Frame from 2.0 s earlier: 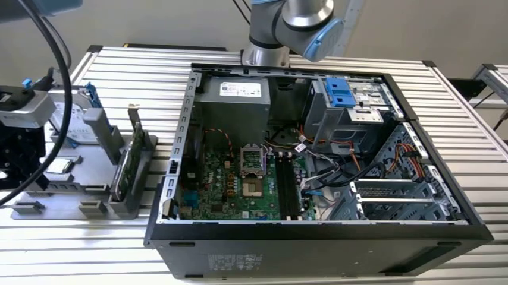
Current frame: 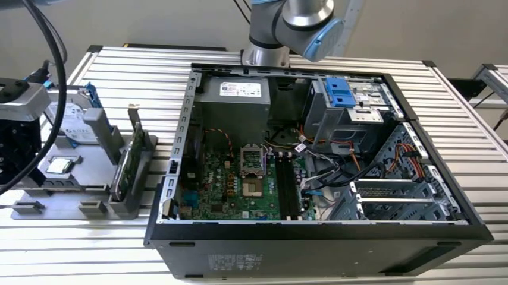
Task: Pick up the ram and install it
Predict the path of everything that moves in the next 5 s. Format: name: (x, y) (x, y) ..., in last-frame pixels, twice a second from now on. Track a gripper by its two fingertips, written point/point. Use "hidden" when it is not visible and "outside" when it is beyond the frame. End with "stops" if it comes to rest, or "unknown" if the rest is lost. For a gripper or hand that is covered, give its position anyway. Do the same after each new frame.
RAM stick: (39, 181) (37, 180) (36, 179) (35, 178) (34, 176) (32, 174) (30, 172) (28, 170) (26, 168) stops
gripper: (37, 182)/(37, 182) (35, 180)/(35, 180) (33, 178)/(33, 178) (31, 177)/(31, 177) (30, 175)/(30, 175) (28, 173)/(28, 173) (26, 171)/(26, 171) (24, 170)/(24, 170) (23, 168)/(23, 168) stops

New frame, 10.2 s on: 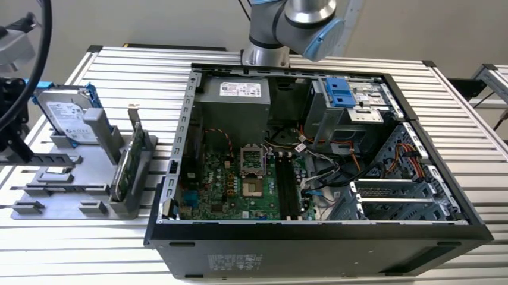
RAM stick: (27, 159) (25, 158) (24, 157) (23, 156) (22, 155) (20, 154) (19, 153) (18, 152) (17, 151) (15, 150) (13, 148)
gripper: (24, 158)/(24, 158) (23, 157)/(23, 157) (22, 156)/(22, 156) (21, 155)/(21, 155) (20, 154)/(20, 154) (19, 153)/(19, 153) (18, 152)/(18, 152) (17, 151)/(17, 151) (16, 150)/(16, 150) stops

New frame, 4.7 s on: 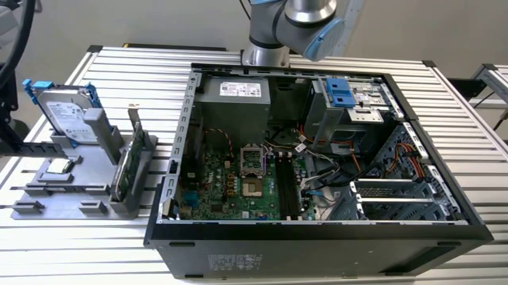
RAM stick: (14, 149) (13, 148) (11, 146) (9, 145) (8, 143) (7, 142) (6, 141) (4, 140) (3, 139) (2, 138) (0, 135)
gripper: (14, 148)/(14, 148) (13, 147)/(13, 147) (11, 145)/(11, 145) (9, 143)/(9, 143) (8, 142)/(8, 142) (7, 141)/(7, 141) (6, 140)/(6, 140) (5, 139)/(5, 139) (4, 137)/(4, 137) (2, 136)/(2, 136) (0, 134)/(0, 134)

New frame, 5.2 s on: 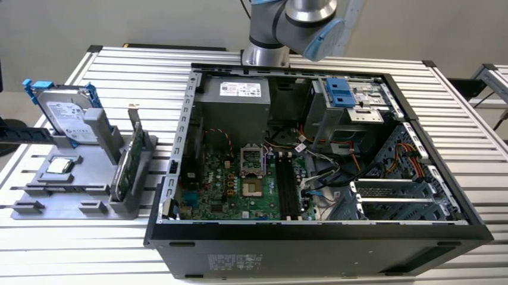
RAM stick: (0, 135) (0, 133) (0, 132) (0, 131) (0, 128) (0, 123) (0, 118) stops

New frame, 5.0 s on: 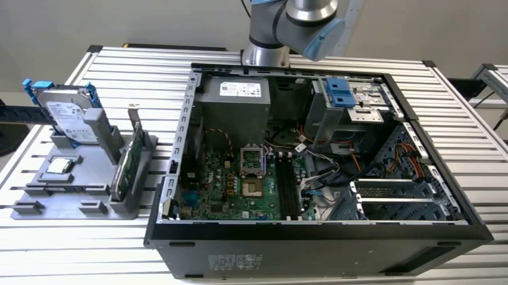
RAM stick: (0, 114) (0, 114) (0, 113) (0, 111) (0, 110) (2, 109) (6, 109) (10, 109) (14, 108) (21, 108) (28, 108)
gripper: outside outside outside outside outside outside (3, 108)/(3, 108) (11, 108)/(11, 108) (20, 108)/(20, 108) (29, 108)/(29, 108) (37, 108)/(37, 108)

